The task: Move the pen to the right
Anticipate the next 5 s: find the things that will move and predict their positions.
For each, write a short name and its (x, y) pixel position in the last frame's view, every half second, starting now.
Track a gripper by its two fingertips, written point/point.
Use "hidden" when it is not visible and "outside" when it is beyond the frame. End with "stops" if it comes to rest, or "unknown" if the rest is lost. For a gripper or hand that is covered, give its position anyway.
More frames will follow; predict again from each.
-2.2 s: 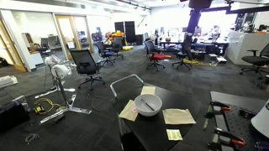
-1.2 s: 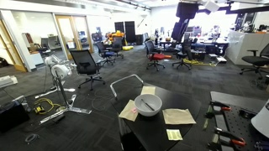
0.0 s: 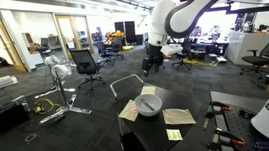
gripper: (155, 72)/(146, 76) (152, 84)/(143, 88) (152, 92)/(143, 97) (152, 92)/(143, 97) (151, 94)/(142, 100) (146, 95)/(137, 100) (146, 96)/(137, 101) (148, 96)/(138, 101) (150, 98)/(140, 103) (152, 102)/(144, 107) (150, 106)/(147, 108)

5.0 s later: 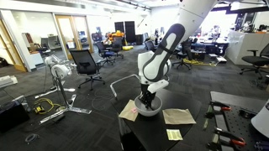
black pen: (148, 105) (146, 105) (149, 99) (155, 89) (161, 85) (166, 86) (165, 90) (163, 94) (163, 96) stops
gripper: (150, 106)/(147, 108) (146, 106)/(145, 107) (147, 99)/(146, 100) (154, 87)/(153, 88) (161, 84)/(160, 84) (167, 86)/(165, 86) (165, 90)/(164, 91) (164, 94)/(163, 94) (164, 96)/(162, 96) (166, 95)/(158, 96) (166, 89)/(155, 91)

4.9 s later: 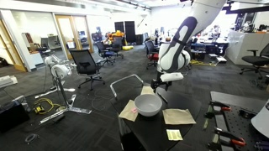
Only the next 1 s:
gripper: (165, 90)/(155, 92) (168, 82)/(157, 84) (166, 75)/(155, 78)

